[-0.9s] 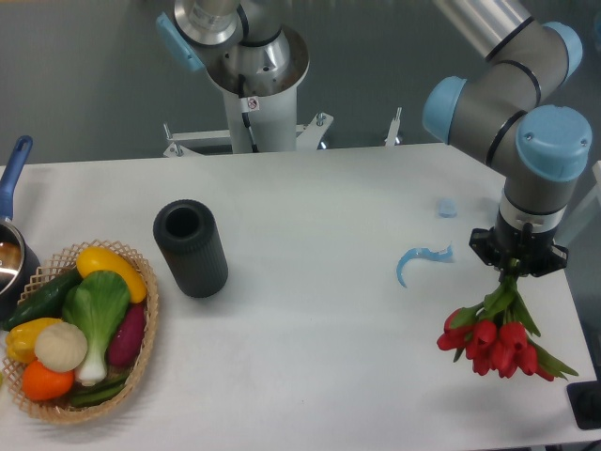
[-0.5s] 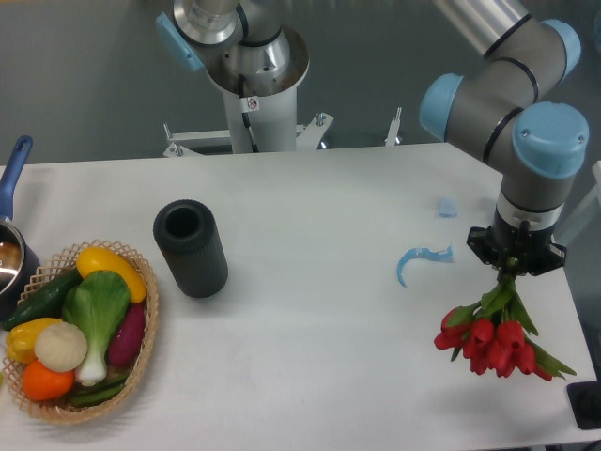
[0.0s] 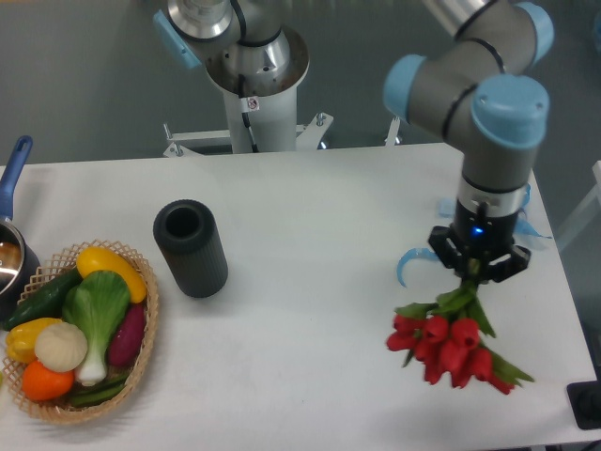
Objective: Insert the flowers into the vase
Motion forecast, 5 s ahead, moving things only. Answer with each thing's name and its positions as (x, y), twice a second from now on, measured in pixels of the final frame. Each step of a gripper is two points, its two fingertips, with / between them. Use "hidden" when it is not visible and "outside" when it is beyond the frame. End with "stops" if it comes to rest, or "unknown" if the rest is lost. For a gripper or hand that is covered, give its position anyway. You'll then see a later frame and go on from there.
red tulip bouquet: (454, 333) (362, 305) (295, 228) (224, 157) (149, 122) (118, 119) (128, 142) (152, 186) (164, 205) (169, 212) (168, 213)
gripper: (469, 285)/(469, 285) (388, 287)/(388, 287) (314, 262)/(314, 262) (243, 209)/(243, 209) (157, 171)/(157, 171) (136, 176)/(136, 176) (144, 188)/(143, 186) (174, 223)/(161, 205) (197, 237)/(167, 197) (209, 234)/(177, 194) (264, 222)/(224, 188)

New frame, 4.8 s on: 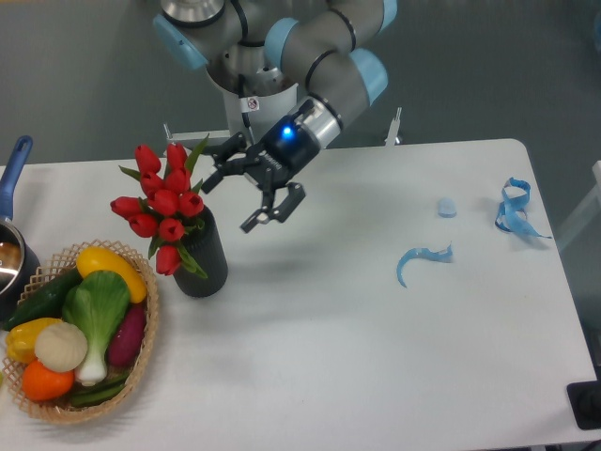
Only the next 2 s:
gripper: (241, 230)/(204, 193) (313, 213)/(267, 185) (450, 194)/(393, 179) (513, 217)/(454, 203) (518, 223)/(467, 211)

